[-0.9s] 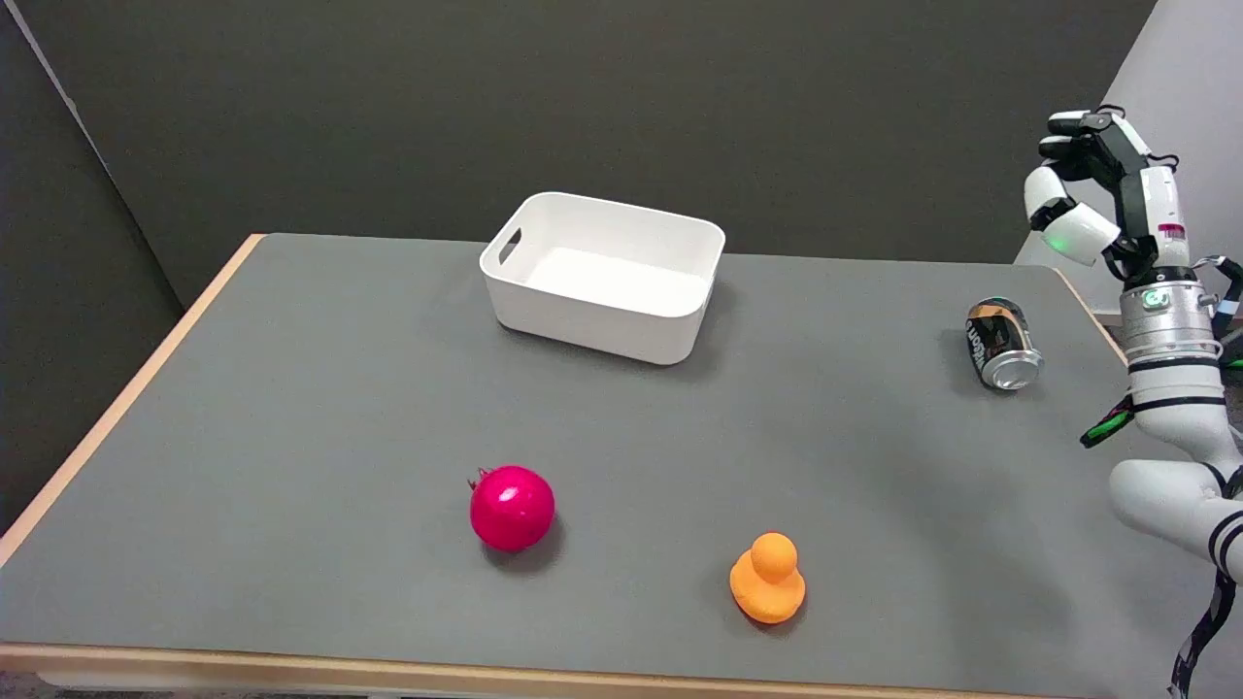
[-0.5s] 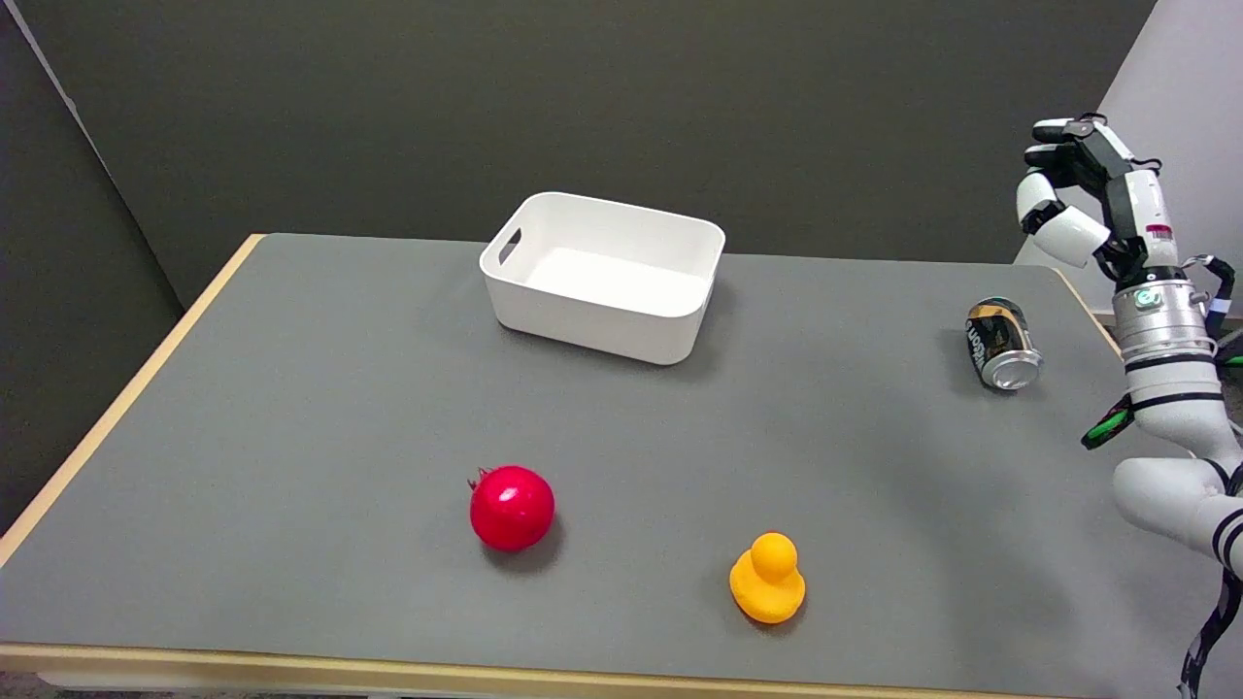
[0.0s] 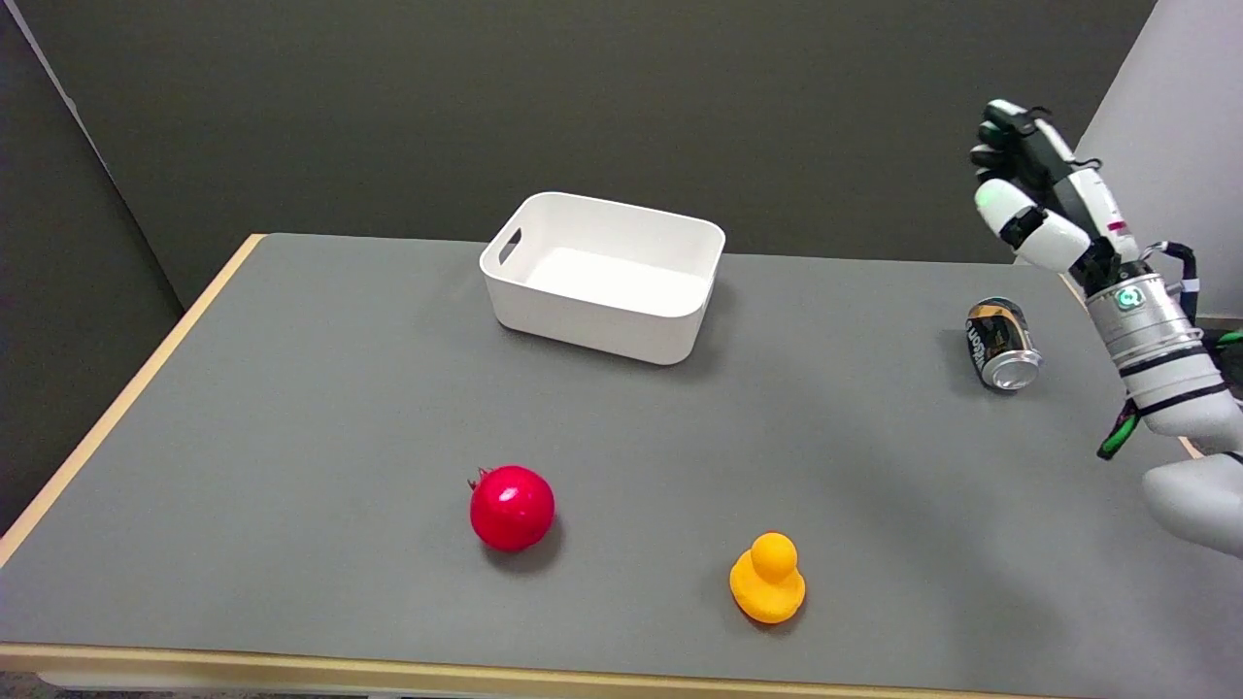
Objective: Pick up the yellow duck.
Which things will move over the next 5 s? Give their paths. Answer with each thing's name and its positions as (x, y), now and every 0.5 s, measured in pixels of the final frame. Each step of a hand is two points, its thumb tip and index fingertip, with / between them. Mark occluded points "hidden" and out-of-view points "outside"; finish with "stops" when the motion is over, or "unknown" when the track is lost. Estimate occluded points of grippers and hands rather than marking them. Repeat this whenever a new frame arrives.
five-fingered robot hand: (985, 184)/(973, 155) (938, 269)/(905, 238) (905, 363)/(867, 295) (874, 456)/(825, 350) (824, 518)/(763, 413) (782, 562)/(705, 466) (789, 588)/(709, 502) (789, 586)/(720, 518) (785, 583)/(728, 531) (778, 581)/(733, 538) (768, 585)/(750, 535)

